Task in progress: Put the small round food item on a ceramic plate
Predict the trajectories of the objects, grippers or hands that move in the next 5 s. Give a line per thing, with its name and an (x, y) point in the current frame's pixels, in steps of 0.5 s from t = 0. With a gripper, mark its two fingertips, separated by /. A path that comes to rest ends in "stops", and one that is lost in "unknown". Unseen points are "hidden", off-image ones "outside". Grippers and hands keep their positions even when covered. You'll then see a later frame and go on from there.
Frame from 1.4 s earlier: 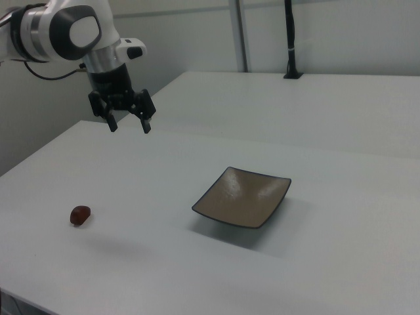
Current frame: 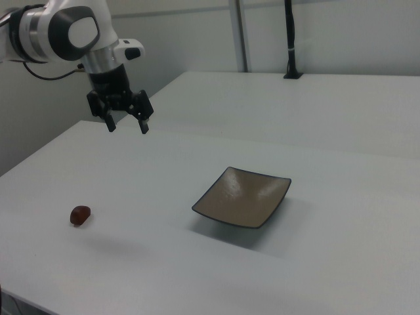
small round reddish-brown food item: (80, 215) (80, 215) (80, 215) (80, 215) (80, 215) (80, 215) (80, 215) (81, 214) (82, 209) (93, 186) (118, 162)
gripper: (145, 132)/(115, 131) (124, 132)/(94, 131) (81, 134)/(54, 132) (67, 155)/(40, 154) (72, 176)/(46, 174) (79, 196)/(53, 193) (87, 208)/(61, 206) (92, 218)/(69, 217) (88, 218)/(78, 217) (100, 192)/(89, 192) (127, 163)/(116, 163)

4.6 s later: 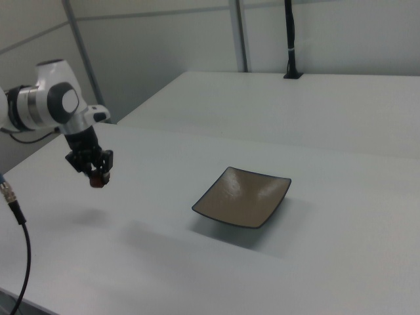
small round reddish-brown food item: (97, 179) (126, 157) (161, 159) (197, 164) (225, 179) (237, 192) (242, 196) (245, 198) stops
gripper: (106, 184)/(95, 184) (135, 160)/(124, 160) (168, 157)/(155, 158) (205, 159)/(192, 160) (237, 183)/(224, 183) (253, 199)/(238, 200) (262, 185)/(233, 186) (214, 143)/(183, 142) (155, 132)/(125, 126) (148, 140)/(121, 135) (153, 139)/(123, 136)

